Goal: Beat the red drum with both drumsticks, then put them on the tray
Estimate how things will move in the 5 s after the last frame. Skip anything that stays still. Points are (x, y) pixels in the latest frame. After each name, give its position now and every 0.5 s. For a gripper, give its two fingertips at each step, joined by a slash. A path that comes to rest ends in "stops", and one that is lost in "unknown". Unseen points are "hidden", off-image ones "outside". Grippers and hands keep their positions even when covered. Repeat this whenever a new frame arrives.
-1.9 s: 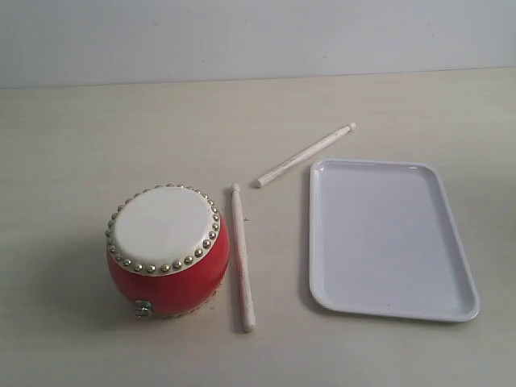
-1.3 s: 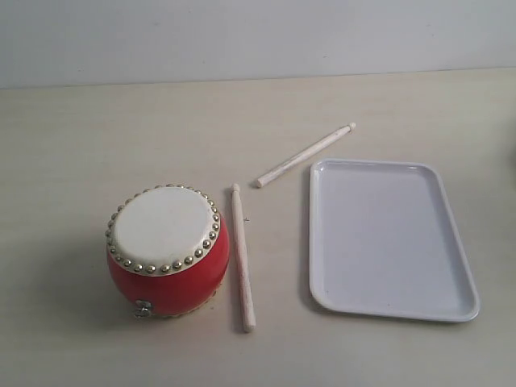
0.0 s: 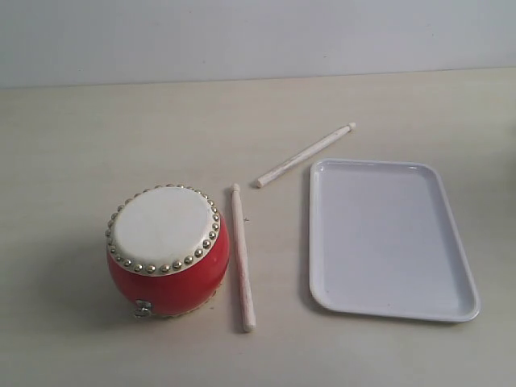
robot's right gripper: outside outside outside outside outside outside outside (482, 119)/(486, 120) (338, 202)/(338, 202) (273, 288)/(291, 280) (227, 300)/(255, 289)

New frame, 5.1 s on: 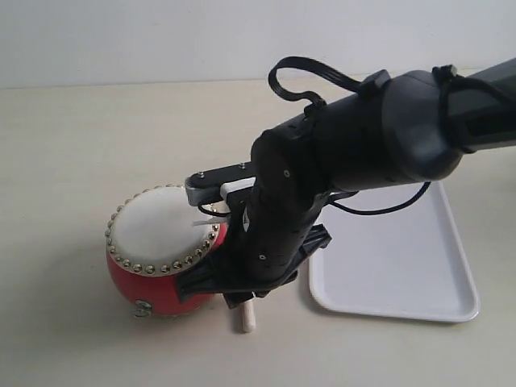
white wooden drumstick: (243, 257) (243, 257) (240, 258) (241, 258) (243, 258) (247, 258) (244, 253) (253, 173) (352, 48) (444, 78) (451, 105)
robot's left gripper: outside outside outside outside outside outside outside outside outside (164, 35)/(165, 35) (228, 129)/(229, 130)
robot's right gripper: (228, 301)/(256, 290) (230, 305)/(259, 296) (227, 310)/(256, 301) (232, 303)/(261, 296) (239, 310)/(268, 302) (247, 309)/(267, 304) (253, 303)/(268, 299) (269, 232)/(284, 226) (359, 97)/(380, 92) (469, 167)/(489, 163) (447, 208)/(465, 204)

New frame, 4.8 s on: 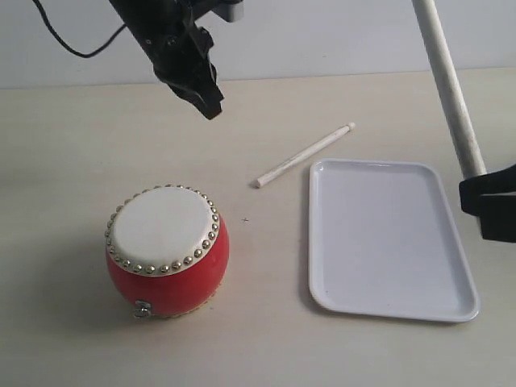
white wooden drumstick: (452, 103) (450, 108) (447, 113) (446, 114) (446, 114) (446, 112) (485, 71) (397, 178) (289, 247) (264, 237) (272, 248)
white wooden drumstick: (306, 156) (306, 156) (306, 156) (306, 156) (306, 156) (307, 158) (248, 97) (92, 110) (21, 186) (52, 248) (98, 264)
robot's left gripper: (216, 113)/(216, 113) (233, 132)/(247, 146) (261, 149)/(276, 167) (263, 152)/(279, 171) (267, 166)/(282, 184) (270, 173)/(276, 180) (224, 82)/(234, 86) (33, 145)/(48, 150) outside outside/(10, 330) (42, 324)/(57, 331)
robot's right gripper: (460, 199)/(480, 195) (444, 205)/(463, 201) (445, 199)/(464, 195) (445, 199)/(464, 195) (445, 198)/(464, 195) (445, 197)/(464, 194) (476, 163)/(497, 160) (423, 254)/(440, 241) (310, 294)/(324, 279) (315, 302)/(329, 287) (326, 310)/(339, 294)

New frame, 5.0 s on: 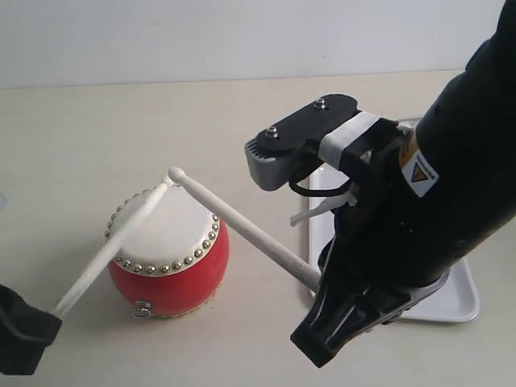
white wooden drumstick: (272, 248) (273, 262) (273, 276) (274, 288) (277, 290) (280, 292) (281, 276) (273, 187) (261, 128) (246, 95) (247, 259)
white wooden drumstick: (98, 264) (81, 259) (64, 254) (48, 240) (38, 189) (28, 139) (22, 109) (30, 163) (49, 220) (77, 277) hidden
robot's left gripper: (42, 324)/(57, 331) outside outside outside outside outside outside outside outside outside outside
robot's right gripper: (326, 310)/(339, 294) (333, 319)/(346, 302) (315, 310)/(328, 294) (315, 314)/(326, 297) (332, 304)/(343, 287) (333, 311)/(343, 293) (338, 330)/(347, 312) (356, 206)/(370, 189) (326, 368)/(338, 351) (286, 202)/(302, 185) (316, 366)/(326, 350)

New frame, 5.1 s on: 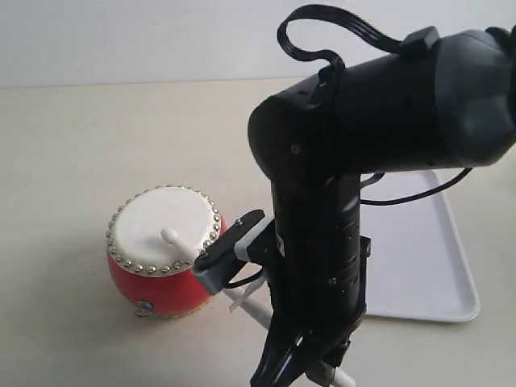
white wooden drumstick: (256, 310) (252, 163) (250, 134) (252, 241) (299, 111) (392, 56) (442, 121) (431, 194) (419, 226) (412, 236) (405, 238)
white wooden drumstick: hidden hidden (57, 235) (12, 120) (72, 273) (25, 202) (13, 168) (16, 158) (15, 156) (18, 152) (57, 107)
robot's left gripper: outside outside outside outside outside outside (26, 245)/(41, 254) (31, 232)/(45, 240) (28, 229)/(43, 238) (29, 226)/(44, 235) (56, 207)/(71, 215)
robot's right gripper: (319, 378)/(328, 361) (276, 192)/(291, 174) (300, 288)/(311, 271) (318, 355)/(328, 338) (314, 188)/(330, 170) (389, 114)/(406, 100) (448, 200)/(463, 198) (430, 257)/(446, 258) (419, 283)/(433, 284) (415, 284)/(437, 286) (418, 200)/(443, 201)

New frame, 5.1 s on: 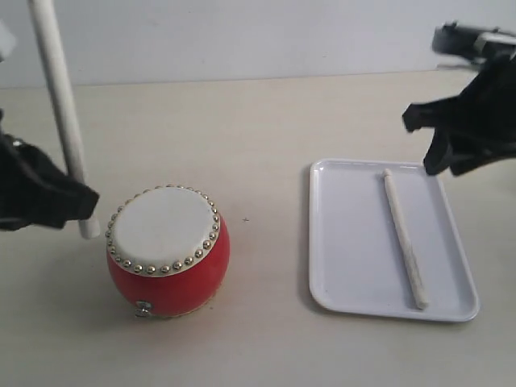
white wooden drumstick: (62, 101) (204, 124) (318, 155) (349, 185) (363, 202) (363, 209) (363, 214) (366, 221) (369, 229) stops
robot's left gripper: (75, 198)/(90, 205) (266, 161)/(282, 164) (303, 224)/(319, 226) (338, 255)/(354, 256) (360, 265)/(376, 264) (357, 271)/(372, 271) (346, 271)/(379, 271) (352, 216)/(360, 217) (324, 83)/(324, 84) (208, 85)/(209, 85) (84, 52)/(85, 52)
robot's right gripper: (425, 171)/(450, 172) outside (513, 96)/outside (514, 130)/outside outside outside outside outside outside outside outside

